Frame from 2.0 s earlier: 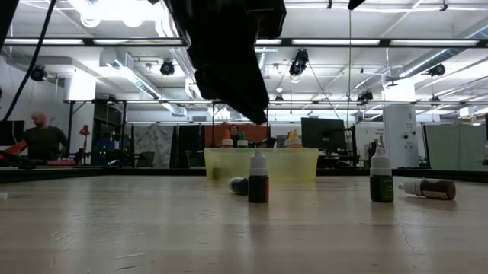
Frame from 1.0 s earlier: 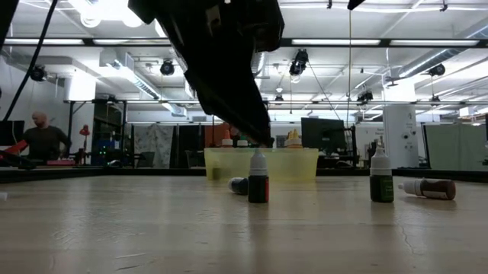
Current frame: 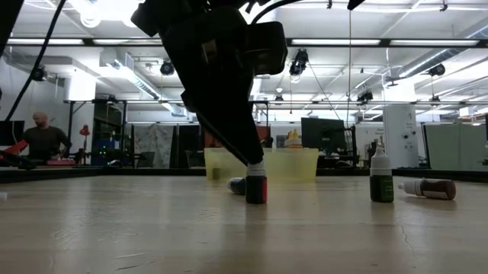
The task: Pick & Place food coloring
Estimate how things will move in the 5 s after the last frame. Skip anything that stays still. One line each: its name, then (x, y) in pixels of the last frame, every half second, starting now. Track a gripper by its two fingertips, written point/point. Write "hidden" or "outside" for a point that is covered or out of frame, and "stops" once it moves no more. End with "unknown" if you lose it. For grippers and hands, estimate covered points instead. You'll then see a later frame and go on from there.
robot's left gripper: (257, 162)/(258, 158) (254, 158)/(254, 153) (279, 74)/(281, 60) (291, 34)/(294, 16) (297, 40)/(302, 22) (327, 46)/(335, 28) (286, 68)/(289, 55) (256, 118)/(256, 111) (256, 143)/(256, 138) (261, 155)/(262, 152) (263, 156)/(264, 153)

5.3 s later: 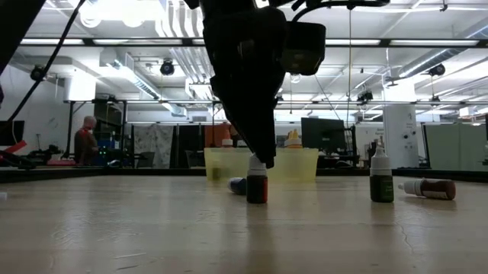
red food coloring bottle: (257, 179) (256, 178) (255, 178) (255, 178) (256, 179) (261, 155) (265, 130) (263, 116) (250, 118) (237, 126) (230, 151)
robot's left gripper: (265, 159)/(266, 157) (260, 160)/(261, 158) (255, 162)/(255, 158) (254, 161)/(254, 158) (255, 159)/(255, 158) (258, 143)/(258, 141) (266, 115)/(267, 114) (268, 101)/(269, 100) (247, 106)/(248, 106) (236, 118)/(237, 118) (229, 143)/(230, 143)
robot's right gripper: (348, 2)/(347, 9) (348, 1)/(347, 9) (348, 1)/(347, 9) (348, 1)/(347, 9) (348, 1)/(347, 9) (348, 1)/(347, 9) (348, 2)/(347, 9) (348, 2)/(347, 9) (347, 2)/(347, 10) outside/(343, 7) outside/(341, 7)

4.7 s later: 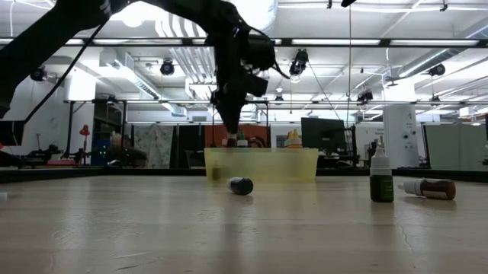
red food coloring bottle: (232, 140) (230, 158) (230, 165) (230, 167) stops
robot's left gripper: (232, 131)/(232, 131) (230, 148)/(231, 148) (231, 154)/(232, 154) (227, 159)/(228, 159) (230, 159)/(231, 159) (231, 159)/(232, 159) (231, 159)/(232, 159) (226, 158)/(228, 157) (239, 136)/(243, 135) (257, 80)/(260, 76) (237, 62)/(239, 57)

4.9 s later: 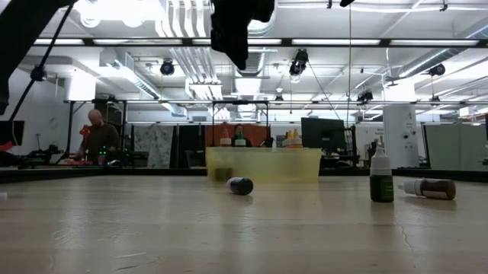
robot's left gripper: (240, 65)/(242, 60) (231, 51)/(233, 44) (255, 38)/(256, 29) (252, 11)/(252, 4) (218, 15)/(218, 9) (204, 27)/(205, 21) (203, 23)/(203, 18) outside (203, 6)/(203, 0) stops
robot's right gripper: outside/(340, 7) outside/(340, 7) outside/(341, 7) outside outside/(308, 3) (304, 17)/(298, 32) (326, 33)/(317, 49) (378, 92)/(362, 105) (400, 128)/(377, 137) (394, 155)/(371, 159) (395, 171)/(376, 173)

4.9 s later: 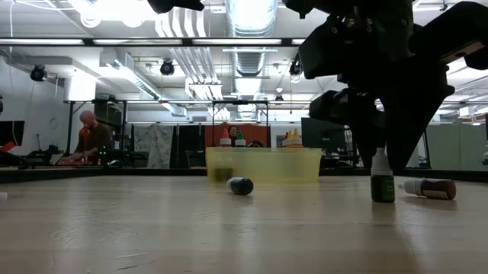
green food coloring bottle: (382, 177) (377, 167) (296, 122) (269, 103) (261, 102) (261, 127) (260, 149) (260, 160) (262, 167) (263, 169) hidden
robot's right gripper: (395, 171)/(375, 173) (383, 162)/(373, 164) (301, 115)/(298, 117) (259, 93)/(260, 95) (261, 95)/(263, 97) (258, 121)/(260, 122) (253, 143)/(254, 143) (258, 155)/(259, 155) (259, 163)/(260, 163) (259, 164)/(260, 164) (257, 149)/(259, 149)

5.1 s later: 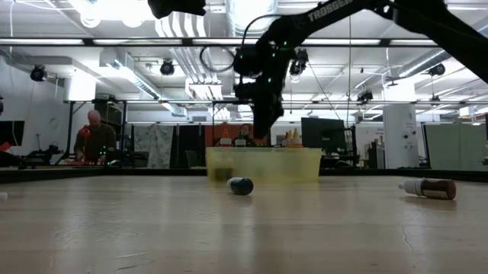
robot's left gripper: (205, 12)/(206, 7) (205, 12)/(206, 7) (205, 12)/(206, 7) (205, 12)/(206, 7) (205, 12)/(206, 7) (205, 12)/(206, 7) (204, 13)/(205, 8) (204, 13)/(205, 8) (204, 14)/(206, 9) (209, 22)/(210, 17) (210, 23)/(211, 18)
robot's right gripper: (256, 140)/(259, 141) (259, 93)/(261, 96) (265, 58)/(267, 64) (284, 43)/(286, 52) (315, 23)/(317, 35) (348, 42)/(351, 54) (376, 61)/(379, 73) (424, 114)/(426, 122) (430, 147)/(441, 154) (432, 170)/(443, 174) (439, 198)/(448, 197)

